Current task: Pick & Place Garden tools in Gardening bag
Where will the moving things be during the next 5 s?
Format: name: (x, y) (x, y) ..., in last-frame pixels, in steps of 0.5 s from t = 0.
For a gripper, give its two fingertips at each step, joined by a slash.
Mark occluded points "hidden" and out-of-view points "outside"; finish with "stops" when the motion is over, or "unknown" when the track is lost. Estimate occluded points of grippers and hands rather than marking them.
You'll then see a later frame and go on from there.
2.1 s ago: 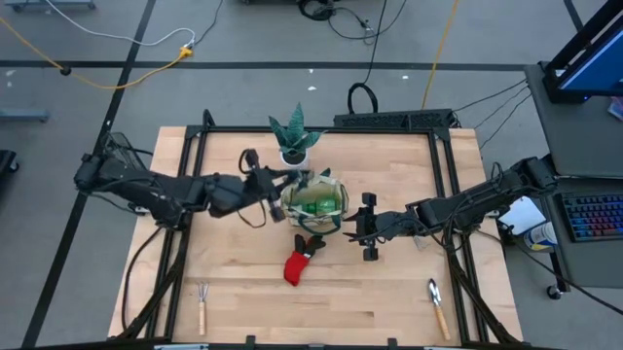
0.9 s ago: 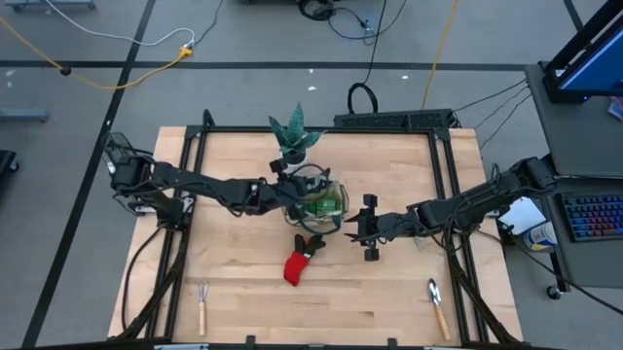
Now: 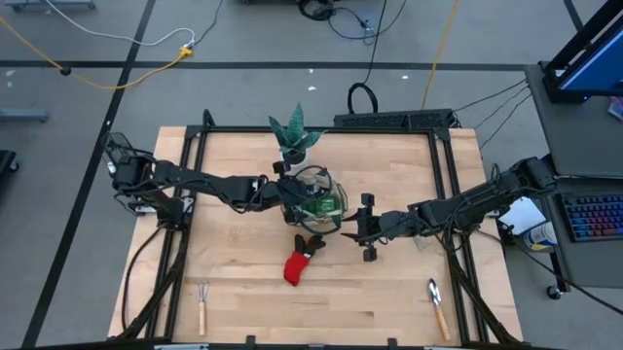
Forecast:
robot's right gripper: (341, 232)/(341, 221) (331, 202)/(333, 191) (329, 188)/(331, 179) (328, 185)/(330, 177) (329, 181)/(329, 180) (328, 184)/(328, 182) (328, 183)/(328, 182) (326, 183)/(327, 178) (327, 181)/(327, 181) (328, 182)/(328, 182) (328, 187)/(328, 186)

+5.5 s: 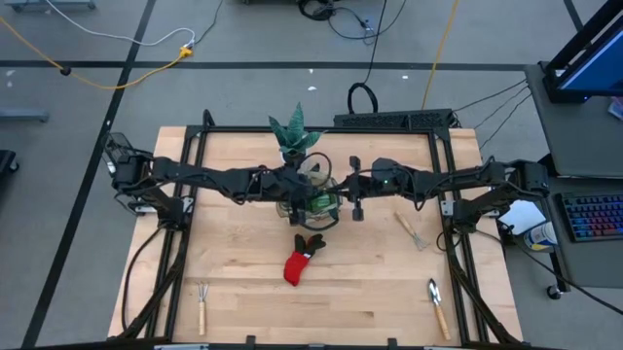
robot's left gripper: (317, 189)/(318, 197) (317, 193)/(317, 196) (310, 193)/(311, 196) (308, 191)/(308, 194) (304, 189)/(305, 192) (306, 191)/(306, 194) (300, 187)/(301, 190) (300, 187)/(301, 193) (301, 183)/(303, 194) (301, 180)/(303, 192) (280, 196)/(282, 208)
robot's right gripper: (328, 190)/(328, 190) (327, 192)/(327, 192) (328, 196)/(328, 190) (332, 206)/(330, 199) stops

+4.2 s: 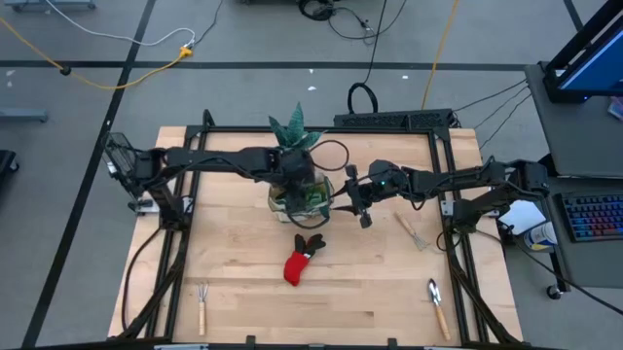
robot's left gripper: (302, 182)/(304, 193) (296, 183)/(298, 195) (268, 206)/(271, 218) (254, 234)/(258, 246) (232, 262)/(239, 273) (225, 273)/(233, 283) (230, 279)/(237, 290) stops

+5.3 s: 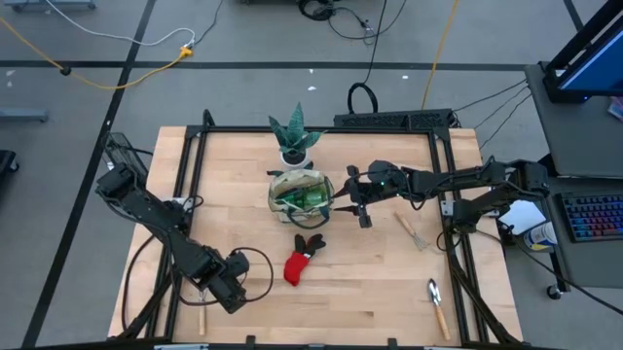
hand rake with wooden handle: (202, 309) (202, 309) (202, 309) hidden hidden hidden hidden hidden hidden (263, 244) (275, 223)
robot's left gripper: (229, 281)/(234, 292) (225, 286)/(232, 296) (212, 295)/(222, 303) (196, 306)/(207, 311) (191, 312)/(203, 316) (196, 315)/(208, 319) (208, 312)/(212, 315) (218, 305)/(221, 307) (233, 282)/(236, 285) (254, 242)/(256, 246) (270, 210)/(272, 214)

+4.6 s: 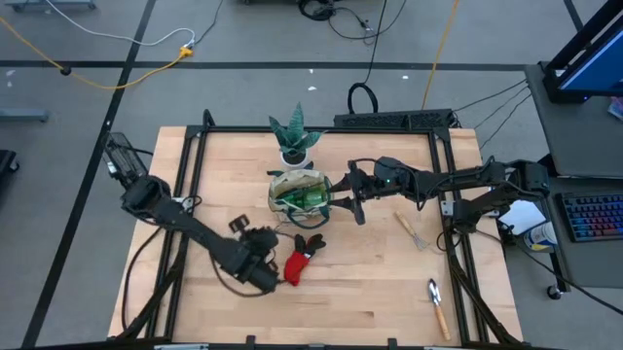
hand rake with wooden handle: (263, 244) (277, 218) (289, 203) (299, 191) (306, 183) (306, 180) (307, 178) (307, 178) (307, 177) (308, 180) (310, 183)
robot's left gripper: (258, 234)/(261, 238) (272, 206)/(274, 210) (287, 185)/(288, 189) (302, 179)/(303, 184) (305, 172)/(307, 176) (303, 170)/(306, 174) (305, 171)/(308, 175) (307, 171)/(310, 176) (308, 174)/(312, 179) (311, 176)/(315, 183) (308, 178)/(313, 192)
robot's right gripper: (326, 201)/(326, 191) (326, 201)/(326, 192) (326, 201)/(326, 192) (326, 191)/(327, 182) (322, 186)/(323, 176) (322, 180)/(325, 170) (323, 175)/(325, 165) (324, 171)/(324, 168) (324, 171)/(324, 171) (323, 175)/(324, 174) (326, 178)/(326, 177)

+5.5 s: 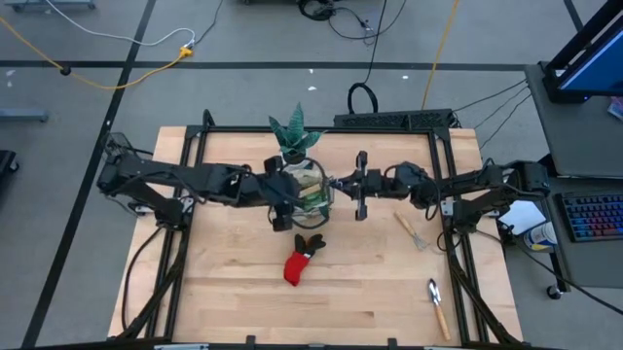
hand rake with wooden handle: (314, 189) (315, 192) (315, 192) (311, 192) (305, 192) stops
robot's left gripper: (302, 185)/(304, 198) (312, 189)/(313, 202) (315, 193)/(315, 198) (313, 192)/(313, 196) (293, 186)/(295, 190) (289, 185)/(291, 190) (288, 191)/(289, 195) (286, 192)/(288, 197) (290, 193)/(291, 197) (290, 188)/(292, 197) (292, 184)/(294, 193)
robot's right gripper: (329, 182)/(329, 182) (330, 186)/(330, 186) (330, 187)/(330, 186) (329, 192)/(328, 186) (330, 196)/(331, 185) stops

